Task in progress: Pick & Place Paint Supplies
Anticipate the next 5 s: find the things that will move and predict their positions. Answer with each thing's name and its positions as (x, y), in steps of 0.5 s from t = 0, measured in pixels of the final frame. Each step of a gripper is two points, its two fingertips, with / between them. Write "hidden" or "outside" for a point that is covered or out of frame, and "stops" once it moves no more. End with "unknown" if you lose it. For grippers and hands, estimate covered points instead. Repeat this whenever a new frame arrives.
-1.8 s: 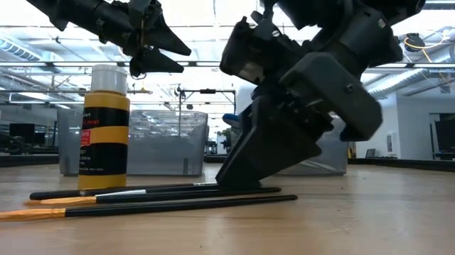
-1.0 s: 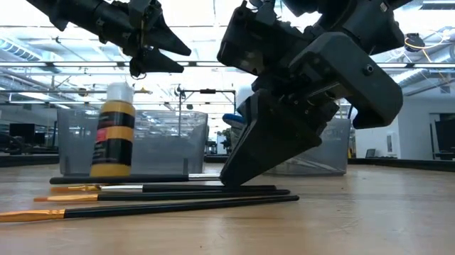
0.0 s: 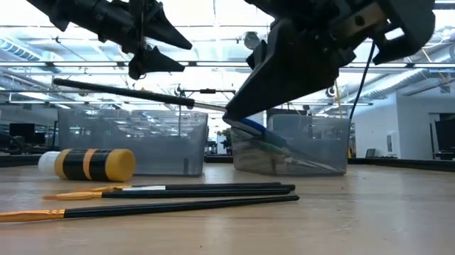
thick black and silver paintbrush: (144, 96) (121, 55) (144, 164) (144, 169) stops
large black and gold paintbrush: (146, 208) (146, 208) (146, 208) (146, 208) (146, 208) (156, 191) (183, 147) (175, 110) (133, 68) (136, 84) (142, 169)
robot's left gripper: (185, 67)/(191, 46) (192, 51)/(195, 26) (193, 44)/(194, 18) (187, 41)/(183, 11) (187, 48)/(185, 19) (191, 54)/(189, 26) (190, 54)/(189, 26) (188, 57)/(185, 25) (200, 9)/outside (197, 1)/outside outside
robot's right gripper: (223, 121)/(223, 121) (175, 80)/(175, 80) (174, 97)/(177, 99) (172, 24)/(174, 46) (233, 175)/(221, 168) outside (251, 216)/(251, 216) (240, 118)/(240, 118) (175, 82)/(175, 82) (156, 85)/(156, 85) (152, 80)/(158, 87)

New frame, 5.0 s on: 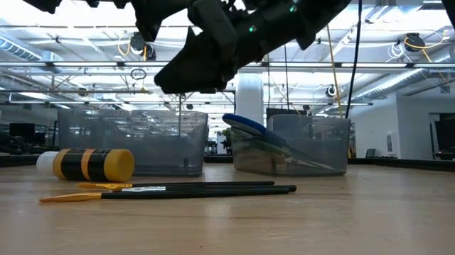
medium black and gold paintbrush: (165, 195) (165, 195) (165, 195) (165, 195) (166, 195) (174, 194) (178, 194) (178, 194) (177, 191) (176, 187) (173, 178)
robot's left gripper: outside outside (85, 142)/(77, 140) (84, 135)/(83, 135) (88, 189)/(88, 189) (88, 184)/(88, 185) (99, 181)/(99, 181) (94, 185)/(94, 185) (89, 191)/(87, 191) (84, 204)/(83, 204) (84, 205)/(84, 205)
robot's right gripper: (152, 80)/(158, 87) outside outside outside outside outside outside outside outside (252, 160)/(244, 155) (266, 183)/(259, 177)

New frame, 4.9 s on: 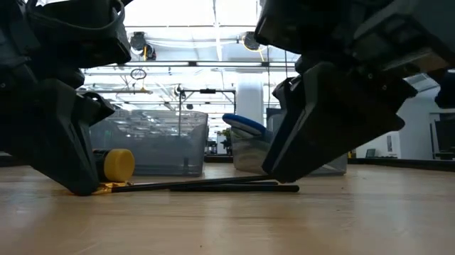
medium black and gold paintbrush: (175, 184) (163, 154) (152, 124) (136, 82) (131, 64) (139, 146) (141, 168) stops
robot's left gripper: (85, 205)/(83, 205) (86, 204)/(86, 204) (90, 202)/(89, 202) outside outside outside outside (127, 146)/(125, 147) (111, 187)/(109, 188) stops
robot's right gripper: (266, 182)/(259, 176) (262, 214)/(256, 205) (257, 213)/(256, 213) (202, 100)/(202, 100) (162, 77)/(162, 77) (160, 79)/(164, 84) outside/(156, 8) outside outside (239, 82)/(235, 84) (244, 200)/(240, 190)

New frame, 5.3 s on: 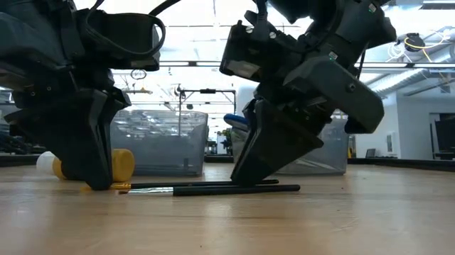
thin black and gold paintbrush: (180, 184) (190, 184) (170, 138) (148, 88) (145, 142) (146, 167) stops
robot's left gripper: (114, 188)/(112, 189) (127, 168)/(126, 169) outside outside outside outside (170, 122)/(169, 121) (153, 187)/(153, 187) (149, 177)/(148, 177) (156, 164)/(156, 164) (150, 186)/(150, 187)
robot's right gripper: (251, 209)/(249, 205) (248, 197)/(248, 197) (190, 112)/(190, 112) (162, 78)/(162, 78) (167, 89)/(172, 95) outside outside outside outside stops

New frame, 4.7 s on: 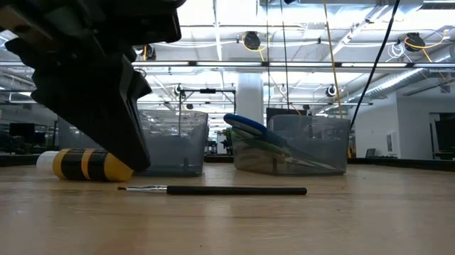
black and silver paintbrush: (212, 191) (215, 187) (216, 186) (216, 186) (216, 186) (225, 180) (165, 96) (135, 94) (144, 167) stops
robot's left gripper: (152, 165)/(152, 165) (145, 210)/(144, 211) (141, 215)/(141, 216) (139, 217)/(139, 217) (140, 217)/(139, 217) (175, 87)/(175, 87) outside outside outside (22, 36)/(20, 34) outside
robot's right gripper: outside outside (284, 122)/(273, 123) (282, 193)/(274, 184) (334, 253)/(329, 248) (300, 202)/(300, 202) (197, 68)/(197, 69) (173, 97)/(175, 98) (147, 39)/(157, 61) (163, 36)/(166, 62) (164, 41)/(167, 65)

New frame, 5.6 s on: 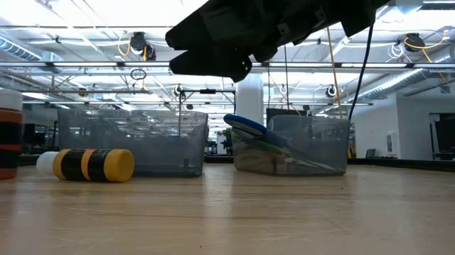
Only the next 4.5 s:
orange paint bottle: (5, 135) (15, 135) (5, 132) hidden (153, 4) (167, 12) (172, 16) (175, 12) (199, 15) (230, 34)
robot's left gripper: outside (37, 154)/(21, 151) (6, 175)/outside outside (178, 26)/(171, 16) (191, 50)/(185, 42) (195, 53)/(190, 45) (194, 54)/(189, 45) (188, 11)/outside (177, 54)/(181, 46)
robot's right gripper: (162, 46)/(166, 68) (163, 48)/(167, 69) (163, 48)/(167, 69) outside outside outside outside outside (225, 5)/(227, 14) (239, 17)/(241, 23)

